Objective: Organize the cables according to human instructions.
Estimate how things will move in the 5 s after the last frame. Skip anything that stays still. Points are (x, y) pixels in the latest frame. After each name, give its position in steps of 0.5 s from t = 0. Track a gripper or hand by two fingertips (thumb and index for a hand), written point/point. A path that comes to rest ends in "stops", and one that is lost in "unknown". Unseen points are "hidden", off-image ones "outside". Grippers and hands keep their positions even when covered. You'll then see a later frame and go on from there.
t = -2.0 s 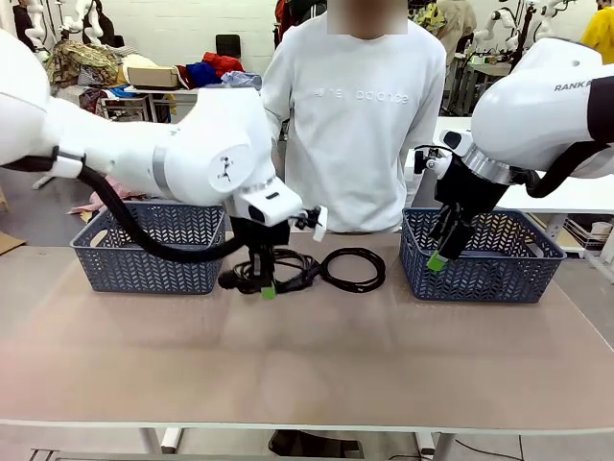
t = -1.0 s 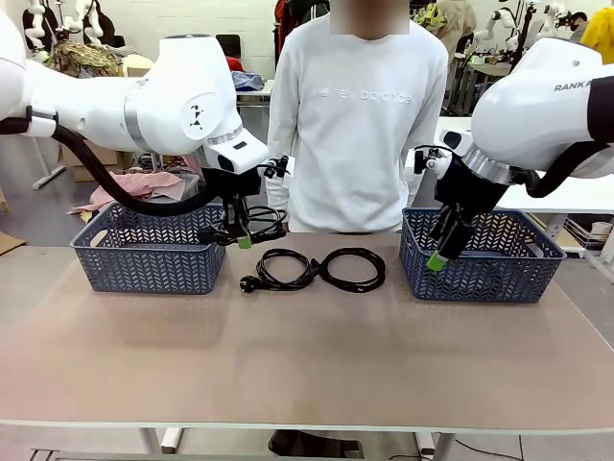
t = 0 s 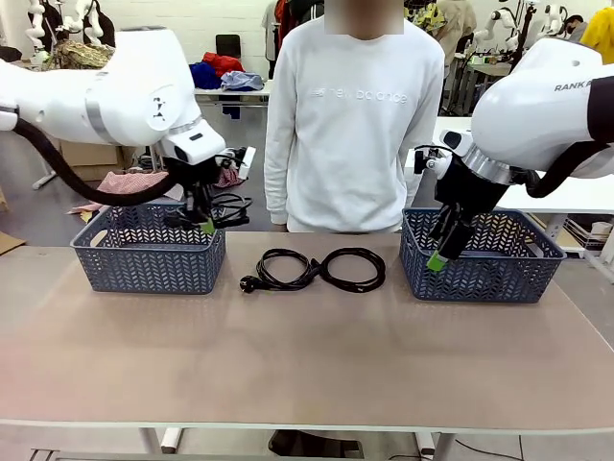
coiled black power cable: (212, 211) (185, 211) (174, 213) (170, 233) (170, 259) stops
robot's left gripper: (210, 231)/(212, 226) (176, 229)/(178, 225) (169, 229)/(171, 225) (165, 231)/(169, 223) (162, 231)/(172, 210) (161, 234)/(172, 212) (164, 233)/(175, 210) (165, 234)/(175, 212) (198, 231)/(202, 209) (227, 250)/(228, 226) (234, 270)/(235, 244)

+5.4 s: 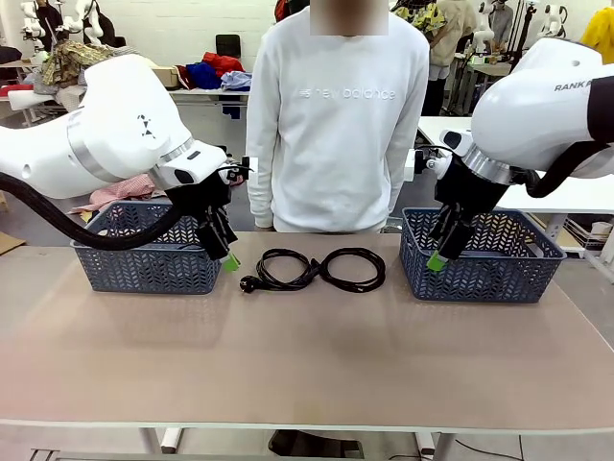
hand on the left: outside outside (161, 186)/(148, 195) (168, 195)/(160, 209) (174, 201)/(168, 218) (176, 204)/(170, 221) (177, 211)/(167, 225) (175, 213)/(167, 235) stops
robot's left gripper: (234, 268)/(235, 241) (234, 267)/(235, 241) (234, 267)/(235, 241) (234, 267)/(235, 241) (234, 267)/(235, 241) (237, 270)/(239, 243) (263, 272)/(267, 244) (282, 274)/(281, 248) (287, 275)/(285, 250) (288, 276)/(287, 251) (289, 283)/(288, 259)

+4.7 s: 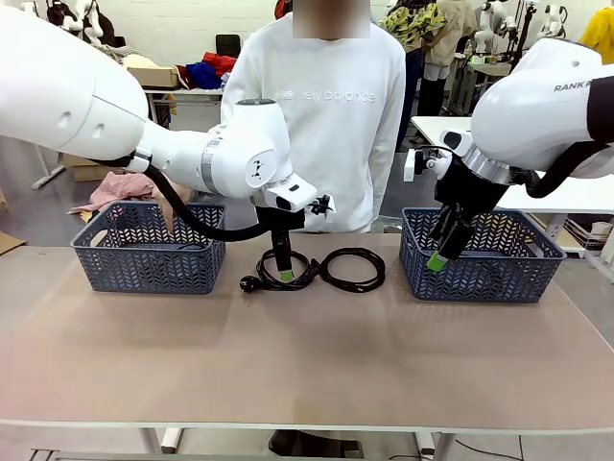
coiled black power cable: (281, 272) (281, 272) (281, 272) (281, 272) (281, 272) (281, 272) (281, 272) (281, 272) (280, 273) (280, 268) (281, 244)
hand on the left: (178, 212)/(171, 233) (179, 213)/(172, 233) (182, 214)/(176, 234) (183, 214)/(178, 235) (184, 214)/(180, 233) (187, 213)/(184, 232) (187, 213)/(185, 232) (187, 213)/(185, 232) (187, 213)/(184, 233) (186, 213)/(183, 233) outside
robot's left gripper: (288, 279)/(287, 254) (289, 284)/(289, 260) (290, 286)/(289, 264) (287, 292)/(285, 271) (287, 296)/(285, 275) (290, 299)/(288, 278) (289, 301)/(288, 282) (289, 297)/(288, 287) (288, 291)/(288, 290) (285, 289)/(284, 286) (294, 256)/(293, 252)

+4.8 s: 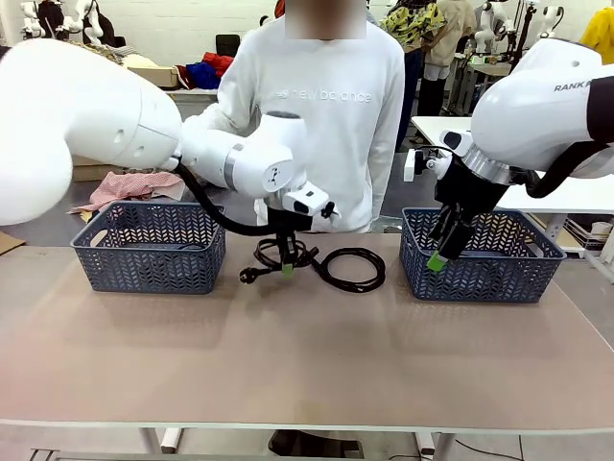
coiled black power cable: (280, 259) (282, 222) (246, 197) (215, 185) (215, 187) (198, 188) (169, 195) (151, 206) (149, 209) (156, 221) (163, 240)
robot's left gripper: (289, 271)/(288, 267) (286, 234)/(286, 230) (243, 200)/(245, 197) (215, 191)/(217, 188) (218, 193)/(221, 190) (200, 192)/(202, 189) (170, 200)/(173, 197) (151, 213)/(154, 209) (151, 217)/(153, 214) (153, 220)/(158, 212) (154, 222)/(162, 207)

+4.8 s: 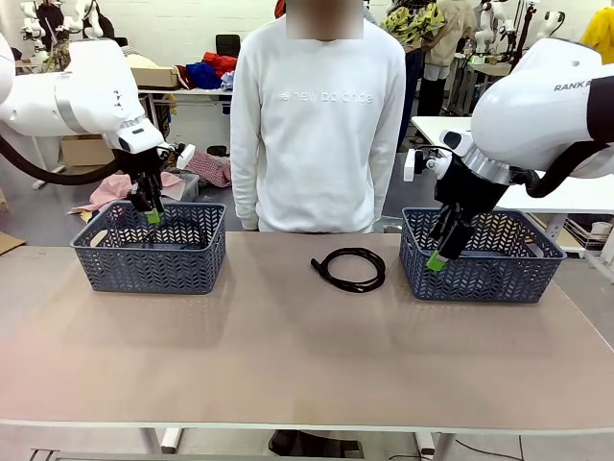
coiled black power cable: (162, 238) (164, 244) (166, 249) stops
robot's left gripper: (154, 221)/(160, 211) (150, 219)/(162, 199) (144, 215)/(160, 198) (146, 210)/(162, 193) (148, 211)/(163, 194) (170, 217)/(183, 198) (195, 250)/(206, 227) (202, 267)/(214, 242) stops

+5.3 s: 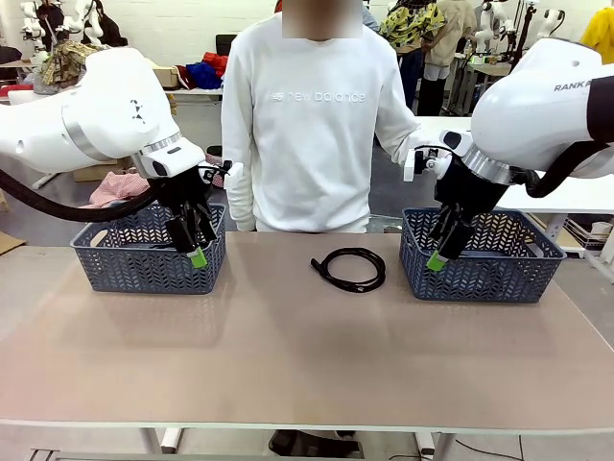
robot's right gripper: (435, 241)/(432, 267) (430, 243)/(425, 267) (396, 242)/(379, 258) (381, 236)/(360, 253) (380, 237)/(360, 253) (369, 245)/(347, 259) (350, 262)/(326, 276) (345, 266)/(321, 282) (342, 271)/(319, 286) (342, 275)/(319, 289) (340, 276)/(317, 291)

